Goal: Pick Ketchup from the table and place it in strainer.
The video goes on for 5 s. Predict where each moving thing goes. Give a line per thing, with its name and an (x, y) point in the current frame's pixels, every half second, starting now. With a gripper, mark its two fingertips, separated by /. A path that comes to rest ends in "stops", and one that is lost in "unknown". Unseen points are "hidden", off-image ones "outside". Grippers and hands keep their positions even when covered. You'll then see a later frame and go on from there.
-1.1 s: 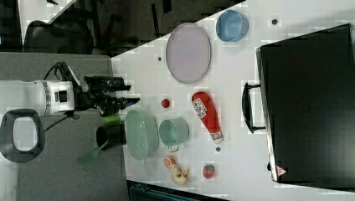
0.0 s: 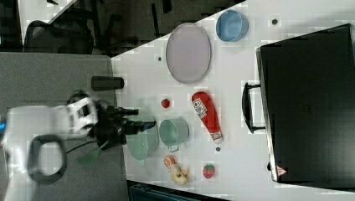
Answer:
red ketchup bottle: (207, 114) (207, 114) (207, 114) (207, 114) (203, 114) (191, 113) (179, 112) (164, 115) (145, 122) (126, 129) (118, 134)
robot gripper: (155, 123)/(139, 112) (175, 117)/(165, 113) (191, 111)/(184, 111) (206, 111)/(198, 110) (211, 110)/(204, 109) (200, 109)/(193, 108) (188, 109)/(182, 108) (173, 112)/(167, 111) (154, 120)/(148, 119) (134, 127)/(129, 126) (125, 133)/(121, 132)

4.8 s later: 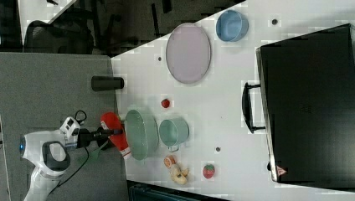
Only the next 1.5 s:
red ketchup bottle: (115, 133) (122, 135) (131, 134) (139, 132)
robot gripper: (123, 132)/(118, 131) (130, 135)/(125, 134) (136, 134)/(131, 133) (140, 133)/(135, 132)

